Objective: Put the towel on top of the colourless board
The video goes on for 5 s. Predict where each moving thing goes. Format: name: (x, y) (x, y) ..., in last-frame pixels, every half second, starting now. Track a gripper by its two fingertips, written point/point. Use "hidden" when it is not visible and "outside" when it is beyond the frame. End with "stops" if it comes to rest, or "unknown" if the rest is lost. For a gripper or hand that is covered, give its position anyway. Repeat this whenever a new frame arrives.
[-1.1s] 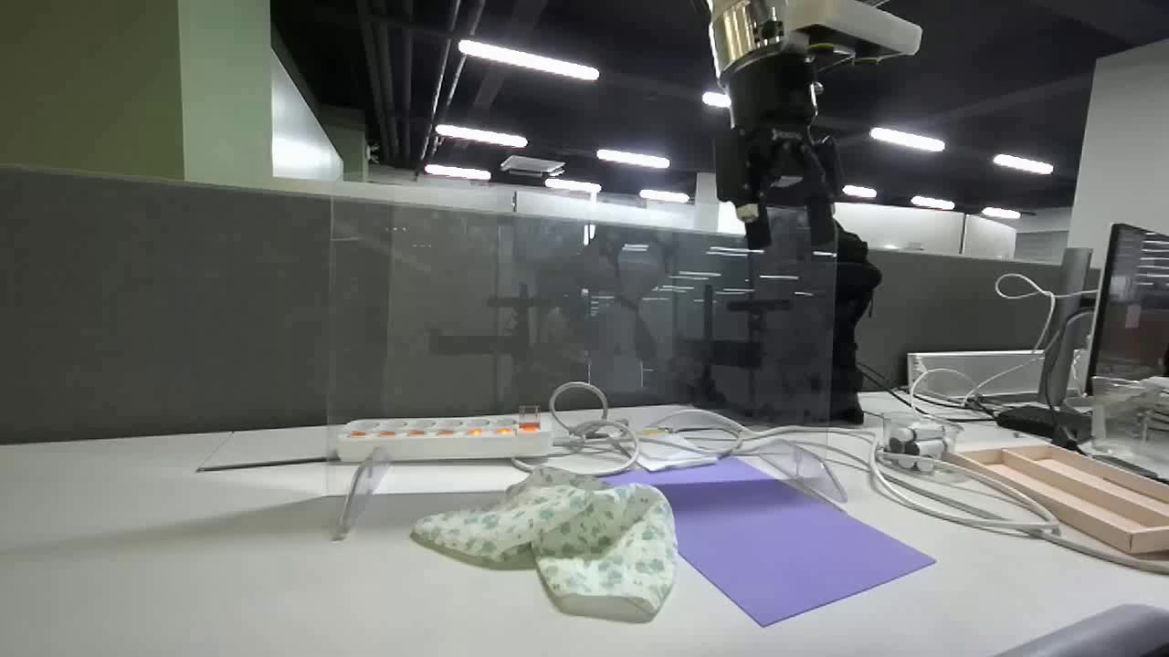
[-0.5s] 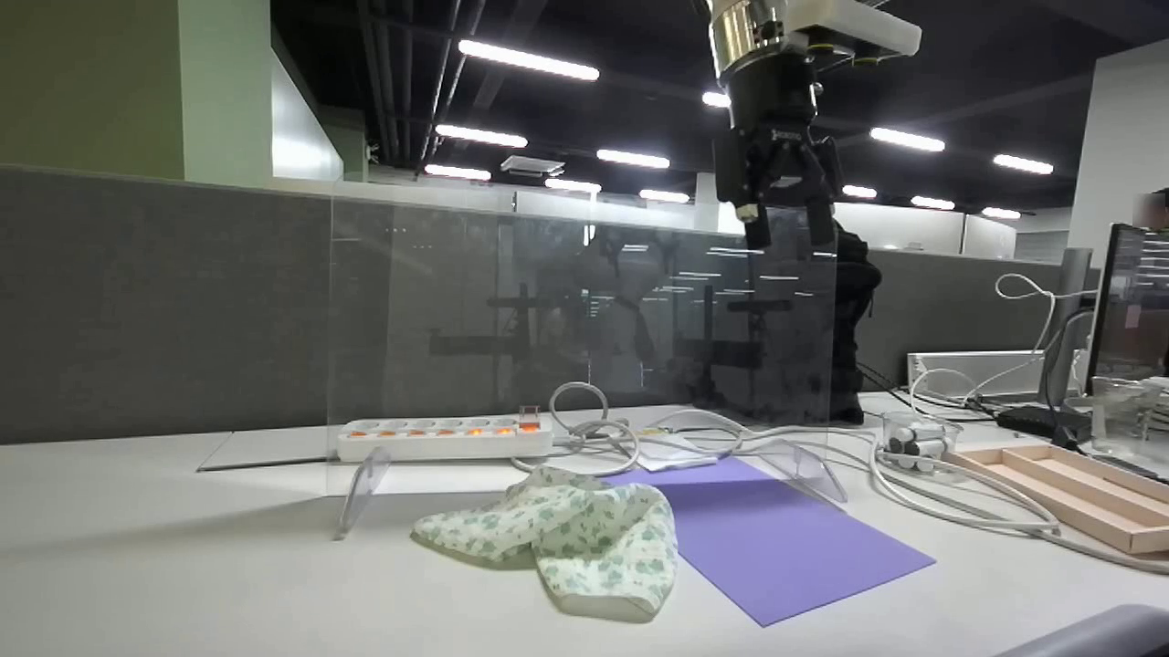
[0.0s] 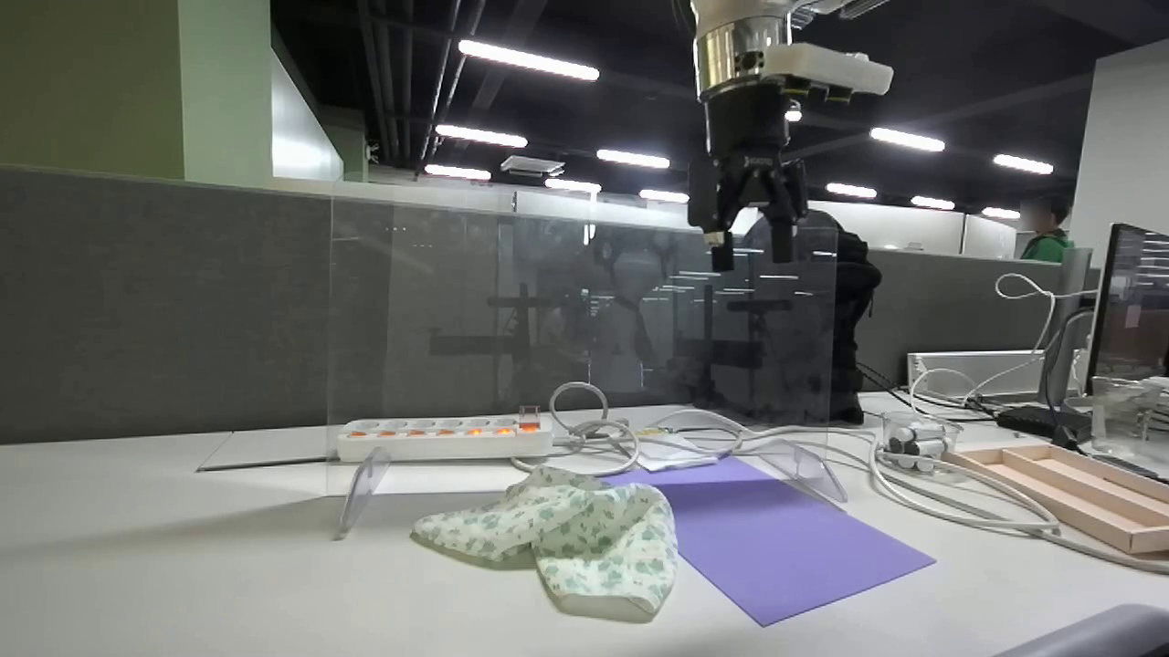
green floral towel: (570, 538) (570, 538) (570, 538) (570, 538) (570, 538) (570, 538) (570, 538) (564, 534) (557, 496) (550, 373) (553, 323)
gripper: (780, 262)/(727, 270) (728, 317)/(682, 336) (715, 331)/(674, 350) (673, 399)/(649, 427) (662, 431)/(651, 465) (632, 465)/(635, 500) (622, 497)/(628, 518) (597, 494)/(598, 496) (573, 428)/(573, 428) (560, 268)/(560, 268) (563, 239)/(563, 239)

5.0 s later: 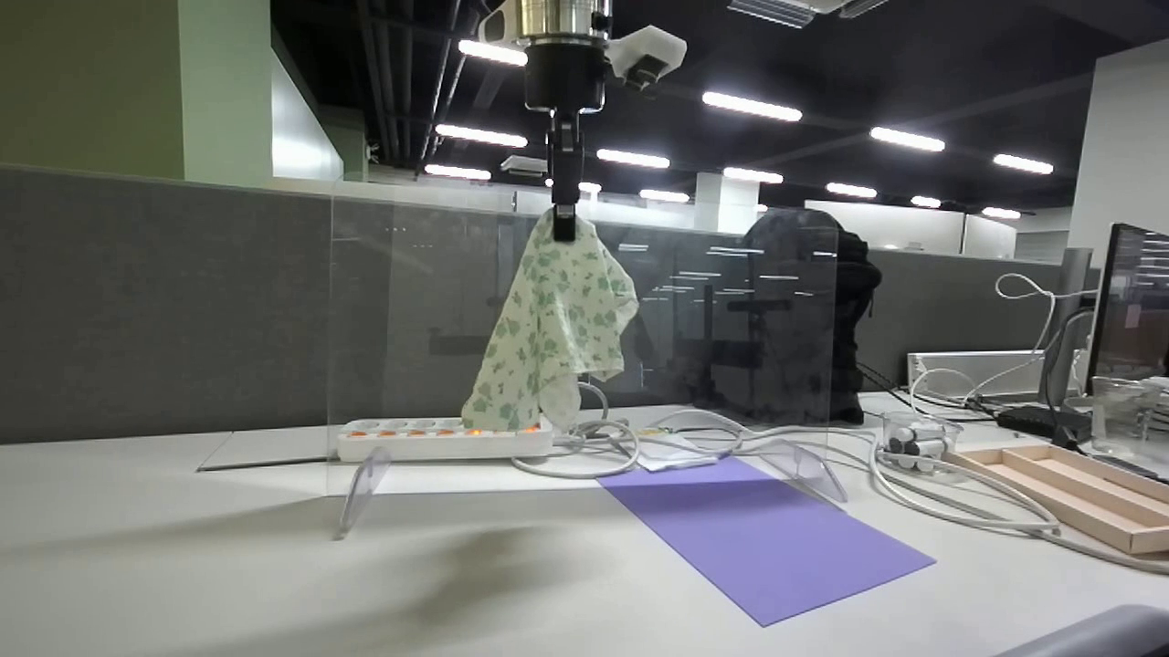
green floral towel: (553, 323) (518, 249) (505, 142) (528, 109) (551, 141) (553, 166) (551, 178) (550, 184) (549, 189) stops
gripper: (563, 239)/(563, 239) (528, 174)/(528, 174) (511, 55)/(510, 56) (541, 29)/(541, 29) (560, 81)/(559, 82) (559, 100)/(559, 100) (558, 122)/(558, 122) (566, 141)/(559, 146) (569, 149)/(561, 154) (568, 162)/(566, 163) (573, 180)/(570, 183)

